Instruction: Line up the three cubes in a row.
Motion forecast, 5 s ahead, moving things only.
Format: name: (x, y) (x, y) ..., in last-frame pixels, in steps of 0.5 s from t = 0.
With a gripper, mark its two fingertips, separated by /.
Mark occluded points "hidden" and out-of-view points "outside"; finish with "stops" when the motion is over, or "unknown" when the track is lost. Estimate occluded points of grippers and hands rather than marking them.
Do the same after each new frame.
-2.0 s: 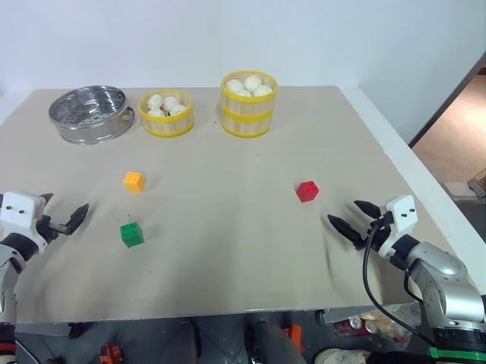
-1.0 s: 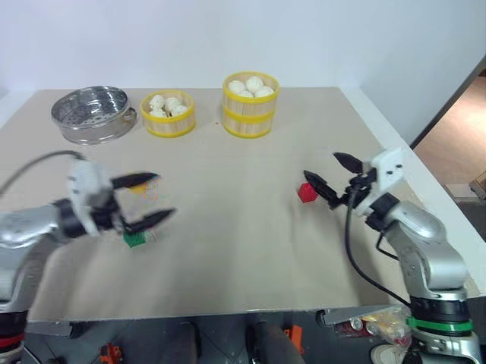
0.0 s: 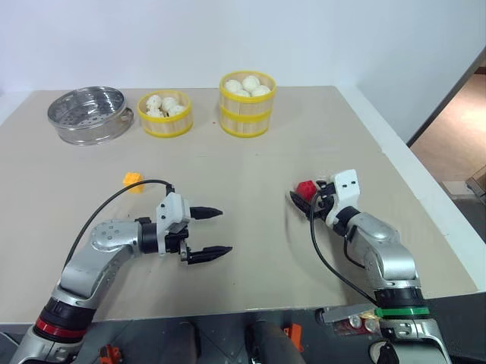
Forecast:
red cube: (307, 191) (294, 193) (252, 208) (246, 214) stops
green cube: hidden hidden (125, 238) (125, 238) hidden (125, 238) (125, 238) (125, 238) (152, 231) (189, 221) (214, 213)
left gripper: (223, 212)/(233, 248) (220, 212)/(231, 246) (201, 213)/(215, 244) (193, 215)/(210, 244) (166, 196)/(191, 221) (102, 207)/(143, 216) (104, 223)/(143, 224) (108, 236)/(146, 231) (141, 226)/(167, 229) (186, 213)/(200, 226) (218, 206)/(223, 221)
right gripper: (290, 191)/(317, 181) (283, 196)/(300, 188) (246, 218)/(248, 200) (241, 224)/(244, 206) (238, 210)/(236, 179) (238, 221)/(241, 185) (235, 218)/(237, 182) (232, 218)/(234, 180) (232, 217)/(234, 179) (233, 215)/(235, 178) (238, 215)/(241, 179)

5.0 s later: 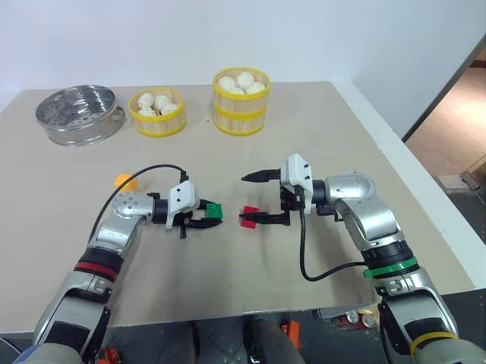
yellow cube: (128, 184) (128, 184) hidden hidden hidden (128, 184) (125, 184) (130, 185) (150, 196) (167, 215) (171, 225)
left gripper: (218, 206)/(223, 221) (217, 209)/(223, 225) (200, 182)/(212, 203) (183, 155)/(202, 181) (139, 140)/(171, 156) (93, 159)/(135, 161) (102, 178)/(134, 178) (119, 184)/(141, 186) (143, 192)/(161, 200) (166, 208)/(175, 223) (172, 216)/(178, 234)
right gripper: (238, 215)/(241, 179) (239, 218)/(242, 183) (240, 219)/(243, 183) (242, 220)/(244, 183) (238, 214)/(242, 180) (227, 200)/(235, 169) (229, 205)/(236, 173) (231, 207)/(238, 174) stops

